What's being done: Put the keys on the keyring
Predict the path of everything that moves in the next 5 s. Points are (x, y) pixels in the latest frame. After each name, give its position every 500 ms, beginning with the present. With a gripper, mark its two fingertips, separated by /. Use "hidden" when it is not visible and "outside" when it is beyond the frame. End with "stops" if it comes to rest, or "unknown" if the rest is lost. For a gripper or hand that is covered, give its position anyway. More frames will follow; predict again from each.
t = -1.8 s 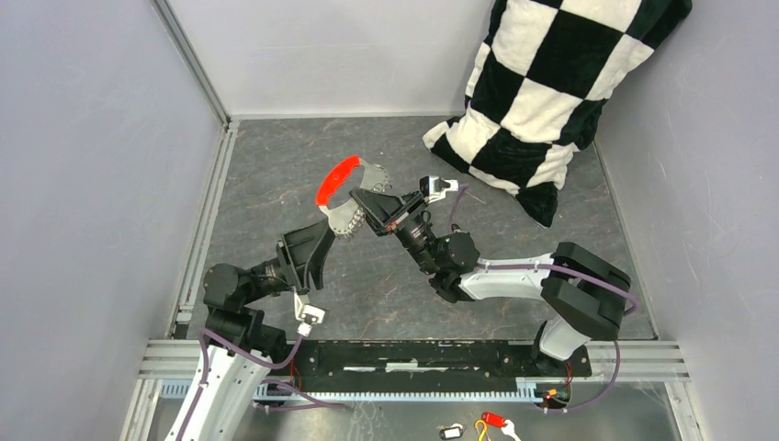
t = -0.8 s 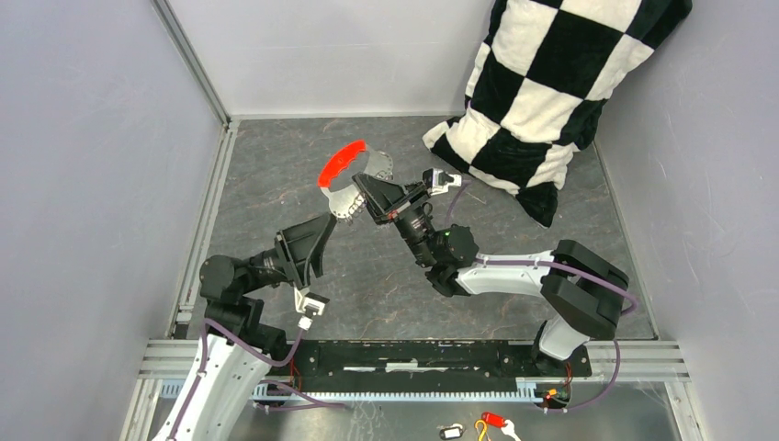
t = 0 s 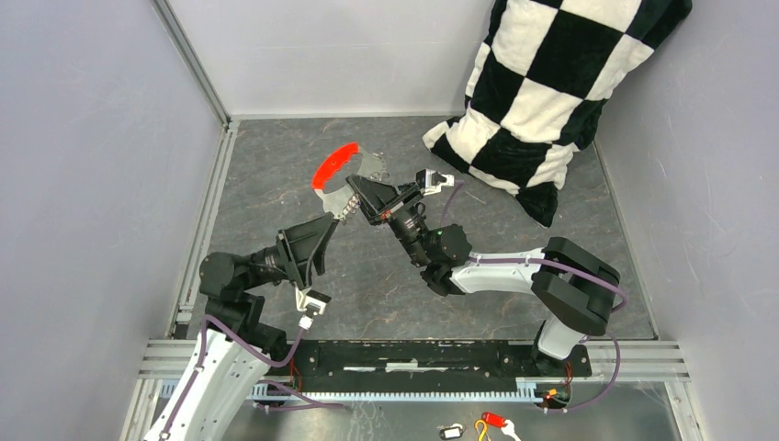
metal keyring holder with red handle: (348, 182) (349, 182) (349, 183) (349, 184) (350, 183) (348, 199) (345, 221) (348, 246) (352, 272) (351, 273) (360, 267)
key with green tag: hidden hidden hidden hidden hidden hidden (373, 256) (360, 283) (347, 310) (336, 311) (365, 308)
robot's left gripper: (334, 214)/(342, 212) (334, 217)/(340, 214) (336, 220)/(338, 219) (335, 220)/(336, 220) (335, 221)/(335, 220) (334, 220)/(334, 220) (341, 209)/(341, 209) (357, 246)/(357, 246) (355, 263)/(355, 263) (356, 257)/(356, 257) (356, 254)/(356, 254)
robot's right gripper: (348, 177)/(348, 177) (349, 179)/(349, 179) (349, 179)/(349, 179) (350, 180)/(350, 180) (351, 180)/(351, 180) (351, 180)/(350, 180) (380, 233)/(380, 236) (385, 246)/(395, 220) (380, 252)/(380, 227) (367, 260)/(367, 248) (359, 255)/(359, 253)

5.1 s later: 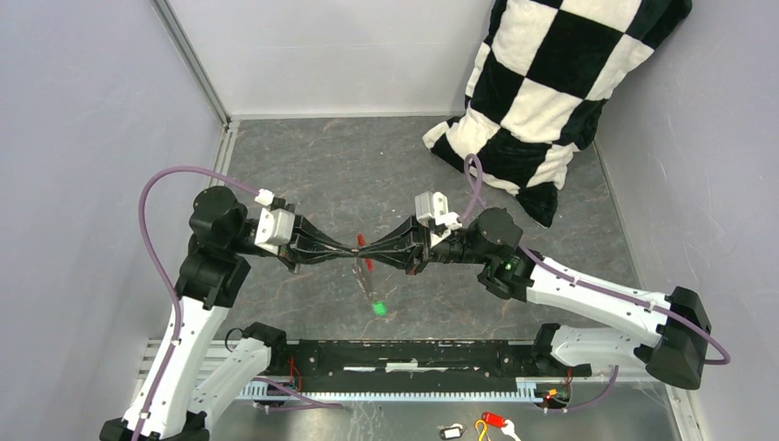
metal keyring holder with red handle: (364, 264) (369, 258) (357, 265) (363, 269) (370, 272) (362, 273) (361, 271) (370, 278) (363, 272) (369, 274) (377, 279)
key with green tag: (379, 307) (386, 285) (348, 303) (359, 305) (371, 303) (362, 307) (355, 308) (376, 318) (361, 310) (375, 311) (381, 303)
robot's right gripper: (357, 251)/(357, 251) (362, 247)/(362, 247) (365, 246)/(365, 246) (362, 248)/(362, 248) (361, 260)/(361, 260) (359, 262)/(359, 262) (388, 272)/(390, 255) (371, 261)/(372, 248) (365, 262)/(365, 253) (361, 255)/(361, 255) (374, 265)/(374, 265)

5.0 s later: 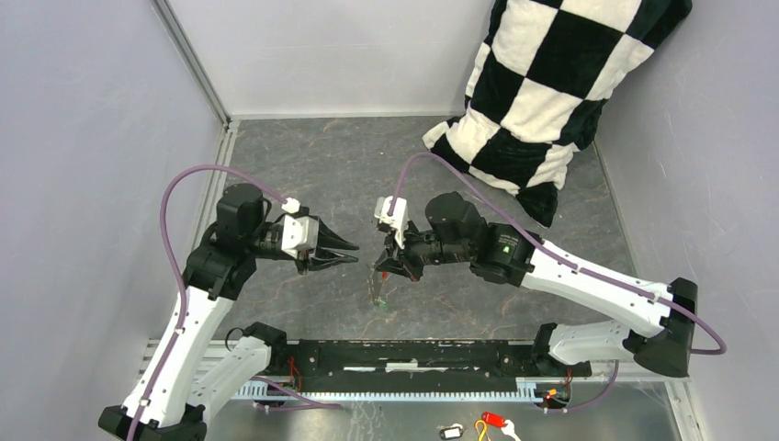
key with green tag: (381, 302) (370, 320) (371, 319) (377, 315) (370, 312) (370, 315) (374, 308) (375, 304) stops
robot's left gripper: (359, 250)/(359, 258) (363, 267)/(362, 272) (364, 277)/(364, 277) (367, 275)/(367, 275) (366, 268)/(366, 268) (368, 262)/(368, 262) (368, 259)/(368, 259) (368, 257)/(368, 257) (370, 248)/(370, 248) (370, 249)/(370, 249) (369, 254)/(368, 259)
robot's right gripper: (375, 267)/(375, 267) (368, 268)/(368, 268) (367, 275)/(367, 275) (396, 275)/(399, 257) (389, 273)/(391, 256) (378, 276)/(379, 263) (367, 266)/(368, 263) (378, 253)/(381, 244) (376, 252)/(378, 246) (371, 253)/(372, 251) (370, 256)/(370, 256)

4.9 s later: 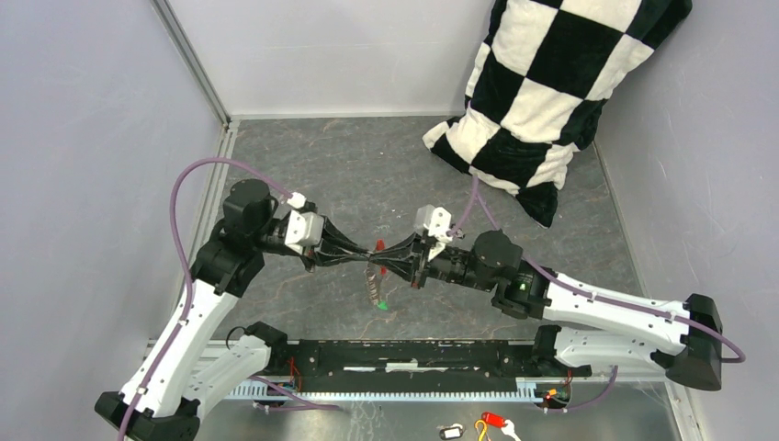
metal keyring holder with red handle: (376, 270) (374, 280) (375, 285) (377, 287) (368, 285) (373, 286) (374, 282) (374, 273) (369, 277) stops
key with green tag: (382, 305) (362, 306) (381, 312) (386, 313) (356, 315) (379, 318) (381, 315) (384, 300) (373, 312) (363, 324) (363, 322)
robot's left gripper: (369, 254)/(369, 256) (366, 264)/(364, 271) (366, 266)/(362, 281) (366, 271)/(364, 278) (366, 276)/(366, 276) (365, 278)/(365, 278) (364, 274)/(364, 274) stops
robot's right gripper: (370, 256)/(370, 256) (374, 268)/(374, 268) (373, 272)/(373, 272) (370, 273)/(370, 273) (369, 273)/(369, 273) (389, 281)/(394, 258) (395, 277)/(398, 256) (376, 271)/(379, 249) (369, 272)/(371, 258) (359, 271)/(361, 259) (359, 268)/(360, 263)

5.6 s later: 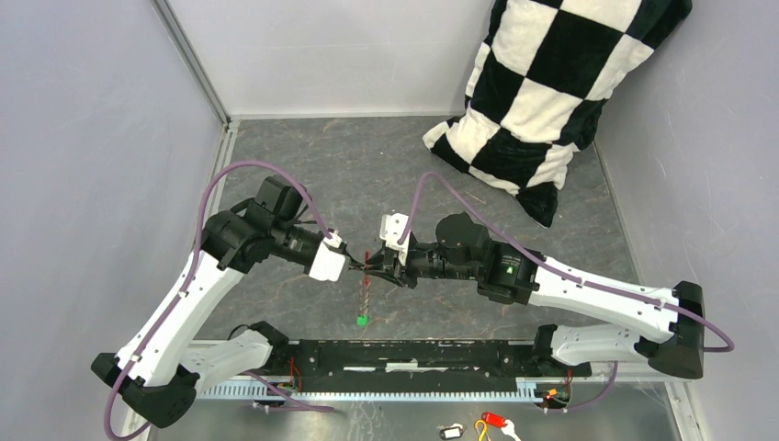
metal keyring holder with red handle: (366, 279) (379, 276) (391, 273) (389, 279) (390, 275) (384, 279) (377, 288) (375, 290) (379, 289) (375, 286) (376, 265)
key with green tag: (362, 319) (377, 307) (392, 295) (377, 319) (391, 306) (381, 312) (371, 331) (375, 320) (376, 314) (366, 314) (371, 289)
robot's left gripper: (363, 268)/(363, 268) (365, 269)/(364, 273) (369, 263)/(363, 286) (378, 257)/(376, 268) (376, 270)/(375, 276) (375, 270)/(374, 275) (374, 273)/(373, 277) (369, 282)/(369, 282) (366, 278)/(366, 278) (368, 276)/(368, 276) (368, 256)/(368, 256)
robot's right gripper: (364, 269)/(365, 263) (365, 266)/(365, 266) (386, 269)/(386, 269) (392, 264)/(392, 264) (385, 267)/(385, 267) (385, 270)/(385, 270) (380, 271)/(380, 271) (385, 282)/(385, 268) (395, 292)/(397, 267) (389, 285)/(390, 262) (376, 265)/(378, 250)

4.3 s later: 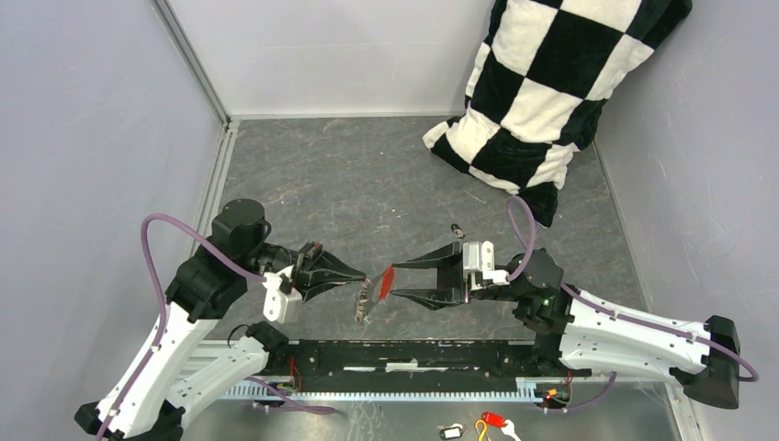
metal keyring holder with red handle: (375, 292) (376, 272) (378, 269) (375, 280) (378, 287) (385, 288) (373, 282) (371, 284) (379, 285) (369, 287) (374, 295)
key with green tag: (364, 322) (369, 297) (379, 297) (375, 317) (374, 328) (390, 326) (370, 319) (368, 310) (392, 320) (364, 313) (364, 314)
robot's left gripper: (366, 278)/(366, 278) (370, 259)/(370, 259) (367, 257)/(367, 257) (367, 263)/(367, 263) (367, 265)/(367, 265) (368, 268)/(366, 277) (369, 271)/(368, 278) (369, 276)/(369, 278) (368, 274)/(368, 274) stops
robot's right gripper: (390, 289)/(392, 265) (375, 271)/(377, 250) (371, 270)/(373, 258) (371, 265)/(372, 257) (368, 261)/(368, 261) (379, 272)/(379, 272) (371, 271)/(371, 271) (368, 274)/(368, 274) (368, 275)/(368, 269) (375, 277)/(376, 259) (376, 284)/(377, 264)

